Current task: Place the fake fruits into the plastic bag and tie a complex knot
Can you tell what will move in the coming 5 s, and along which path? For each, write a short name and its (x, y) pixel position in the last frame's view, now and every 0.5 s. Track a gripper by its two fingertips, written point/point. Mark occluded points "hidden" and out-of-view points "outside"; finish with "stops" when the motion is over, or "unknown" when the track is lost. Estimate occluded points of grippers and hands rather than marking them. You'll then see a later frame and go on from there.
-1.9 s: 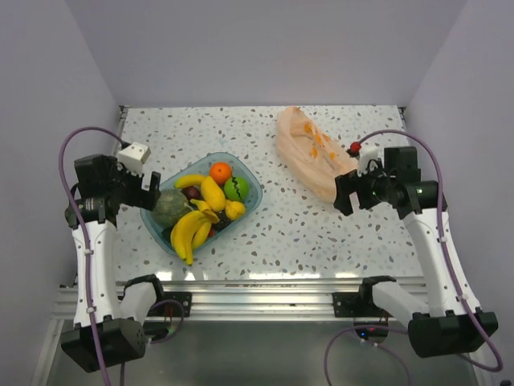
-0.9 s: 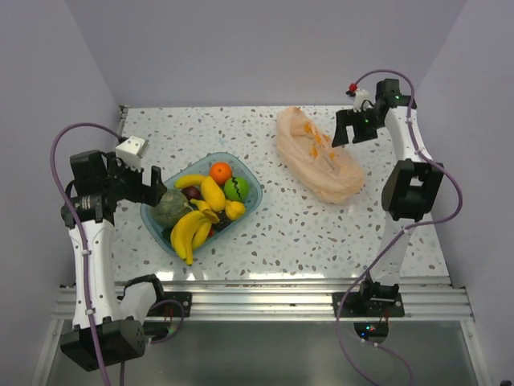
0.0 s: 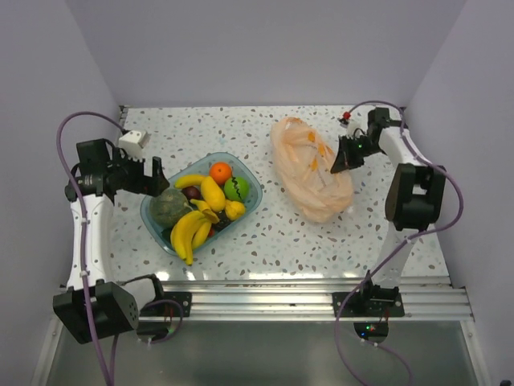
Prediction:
translucent orange plastic bag: (312, 169) (312, 189) (310, 198) (308, 203) (302, 207) (301, 210) (301, 217) (301, 214) (303, 208) stops
yellow banana bunch: (190, 233) (190, 233) (190, 233) (190, 233) (203, 222) (253, 200) (304, 204) (289, 211) (292, 207) stops
robot's left gripper: (143, 176)/(168, 183) (153, 166)/(174, 183) (195, 189)/(205, 211) (214, 199)/(214, 221) (216, 206)/(216, 207) (258, 162)/(259, 164) (305, 177)/(306, 178) (283, 186)/(284, 188) (279, 164)/(288, 191) (173, 153)/(190, 179) (181, 184)/(180, 208)
robot's right gripper: (332, 172)/(332, 172) (334, 186)/(334, 186) (336, 200)/(336, 200) (332, 202)/(332, 202) (326, 206)/(326, 206) (318, 208)/(318, 208) (314, 213)/(315, 213) (321, 210)/(321, 210) (328, 199)/(328, 199) stops

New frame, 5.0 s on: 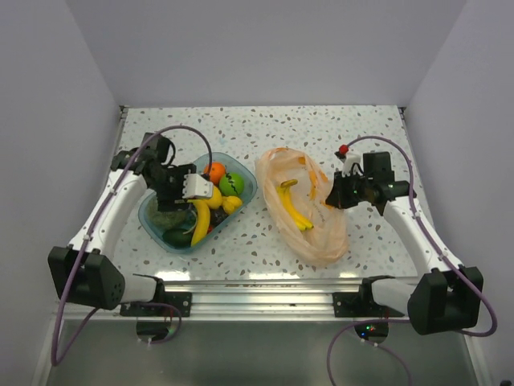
yellow banana bunch: (292, 207) (294, 207) (296, 207) (296, 207) (296, 207) (298, 208) (295, 209) (286, 211) (278, 213) stops
green netted melon: (167, 210) (166, 210) (166, 206) (167, 191) (202, 186) (284, 194) (312, 201) (309, 209) (307, 217) stops
dark red plum: hidden hidden hidden hidden (182, 205) (177, 211) hidden hidden (176, 217) hidden hidden
single yellow banana: hidden (189, 183) (190, 183) hidden hidden hidden (184, 190) (183, 191) (182, 192) (182, 192) hidden
robot's left gripper: (183, 185)/(181, 209) (193, 199)/(189, 212) (189, 210)/(189, 210) (188, 195)/(188, 196) (216, 157)/(215, 158) (307, 177)/(307, 177) (317, 186)/(317, 186) (296, 188)/(298, 190) (256, 144)/(268, 172) (184, 214)/(189, 239) (177, 221)/(178, 246)
robot's right gripper: (327, 201)/(327, 201) (326, 202)/(327, 202) (325, 203)/(325, 203) (325, 203)/(325, 203) (324, 203)/(324, 203) (322, 206)/(322, 206) (331, 201)/(331, 201) (337, 196)/(337, 196) (335, 195)/(335, 194) (331, 199)/(331, 199) (331, 196)/(331, 196)

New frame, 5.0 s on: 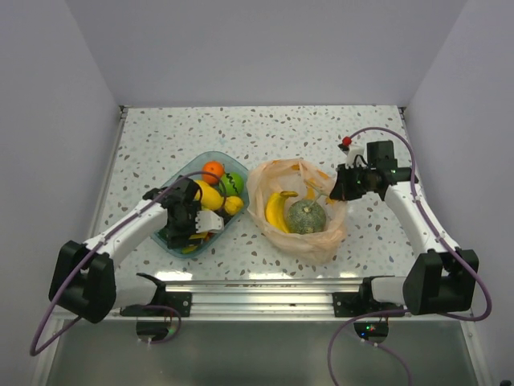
dark red plum: hidden (173, 216) (179, 233) (182, 234) (181, 235) hidden hidden hidden (277, 192) (324, 234) hidden
robot's left gripper: (178, 221)/(179, 245) (188, 194)/(190, 211) (278, 172)/(280, 191) (296, 165)/(301, 183) (249, 137)/(260, 165) (186, 210)/(192, 234) (178, 222)/(184, 244) (184, 203)/(188, 218) (267, 180)/(268, 197) (328, 228)/(327, 245) (275, 164)/(283, 191)

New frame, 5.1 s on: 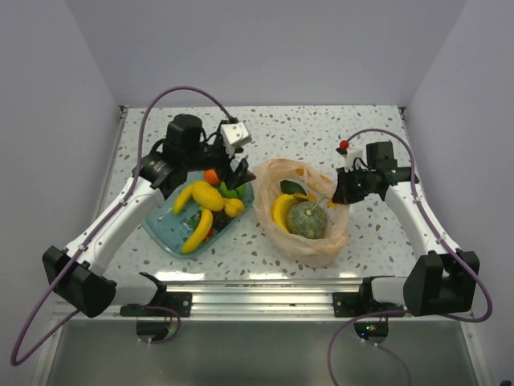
yellow mango: (207, 195) (207, 195) (210, 197) (210, 195) (246, 167) (291, 177) (289, 184) (283, 187) stops
robot's left gripper: (244, 151)/(256, 176) (218, 185)/(224, 207) (214, 183)/(212, 207) (211, 190)/(208, 208) (243, 151)/(243, 173) (297, 169)/(301, 187) (289, 166)/(297, 188) (223, 171)/(231, 191) (215, 197)/(220, 216) (221, 197)/(224, 217) (218, 212)/(220, 231)

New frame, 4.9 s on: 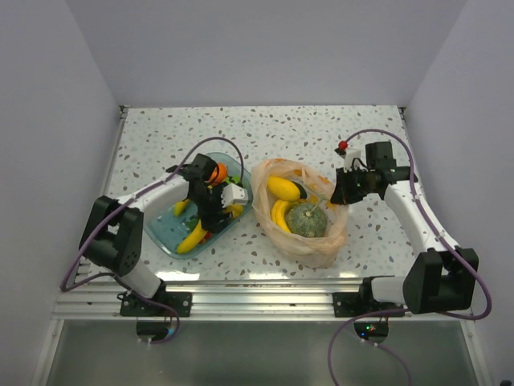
translucent orange plastic bag: (300, 211) (300, 211) (300, 212) (300, 212) (299, 213) (299, 213) (299, 213) (299, 214) (299, 214) (296, 213) (290, 209)
clear blue plastic tray: (197, 204) (198, 206) (198, 206) (198, 206) (198, 206) (198, 206) (202, 199) (205, 191) (175, 182) (129, 174) (129, 174)
dark green avocado: (295, 191) (295, 191) (295, 191) (295, 191) (295, 191) (295, 191) (296, 191) (297, 191) (298, 191) (296, 191) (285, 188)
yellow mango: (283, 187) (283, 187) (283, 187) (283, 187) (282, 189) (282, 189) (284, 190) (287, 190) (286, 190) (281, 189) (270, 190)
dark brown wrinkled fruit: (219, 222) (224, 209) (266, 180) hidden (268, 201) (268, 201) (270, 201) (271, 200) (270, 201) (267, 202) (260, 206)
round orange fruit: (216, 173) (213, 171) (210, 174) (210, 172) hidden (210, 172) (211, 170) (212, 169) (177, 163) (125, 154) hidden
yellow pear: (231, 209) (234, 206) (229, 205) (229, 205) (229, 205) (231, 206) (233, 203) (235, 200) hidden hidden (157, 165)
single yellow banana: (196, 232) (199, 232) (204, 232) (204, 232) (204, 232) (204, 231) (203, 225) (202, 218) (180, 206) (149, 192) (149, 192)
small red berries with leaves: (201, 230) (202, 230) (206, 230) (206, 230) (206, 230) (206, 231) (206, 225) (206, 219) (185, 207) (153, 191) (153, 191)
robot's left gripper: (218, 211)/(220, 230) (221, 205)/(223, 219) (271, 173)/(272, 190) (287, 193)/(288, 218) (232, 184)/(242, 206) (221, 210)/(231, 225) (228, 201)/(240, 217) (235, 220)/(240, 226) (198, 184)/(198, 184) (166, 174)/(172, 174) (206, 152)/(222, 163)
robot's right gripper: (332, 201)/(332, 201) (332, 201)/(332, 200) (332, 200)/(332, 200) (331, 199)/(331, 199) (332, 199)/(332, 199) (332, 199)/(332, 199) (332, 199)/(332, 199) (332, 199)/(332, 199) (331, 200)/(331, 200) (327, 198)/(327, 198) (311, 184)/(312, 183)

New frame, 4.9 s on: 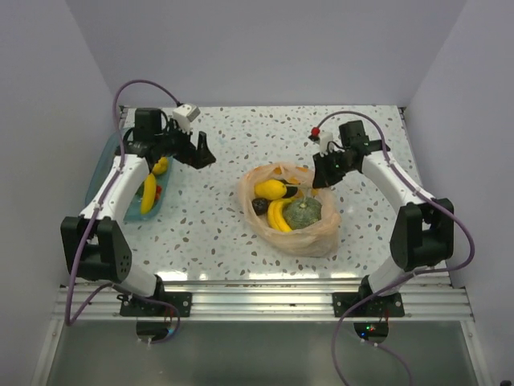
translucent orange plastic bag: (290, 209) (288, 208) (288, 208) (285, 205) (278, 204) (270, 187) (270, 190) (270, 189) (272, 184) (273, 176) (278, 191)
yellow banana bunch: (280, 215) (279, 215) (279, 215) (278, 213) (276, 211) (267, 197) (267, 199) (268, 199) (270, 198) (277, 207) (283, 225)
green netted melon: (303, 214) (303, 212) (303, 212) (303, 211) (298, 209) (292, 194) (292, 195) (292, 195) (292, 193) (296, 196) (300, 215)
dark green avocado: (285, 188) (281, 188) (281, 188) (279, 189) (276, 189) (264, 182) (265, 182) (265, 182) (266, 181) hidden hidden
yellow mango: (271, 190) (267, 191) (267, 191) (266, 191) (261, 193) (251, 191) (251, 189) (251, 189) (254, 187) hidden hidden
robot's left gripper: (196, 149)/(215, 159) (229, 178)/(243, 186) (238, 188)/(243, 189) (231, 167)/(231, 167) (211, 188)/(211, 188) (205, 174)/(205, 174) (206, 175)/(206, 175) (207, 176)/(207, 176) (207, 175)/(207, 175) (191, 138)/(191, 138) (194, 157)/(198, 160)
robot's right gripper: (313, 186)/(314, 186) (307, 165)/(328, 153) (333, 190)/(353, 180) (331, 196)/(345, 188) (320, 194)/(321, 194) (301, 161)/(303, 158) (340, 163)/(352, 164) (327, 181)/(333, 187) (324, 180)/(324, 180) (348, 144)/(348, 144) (351, 163)/(352, 163)

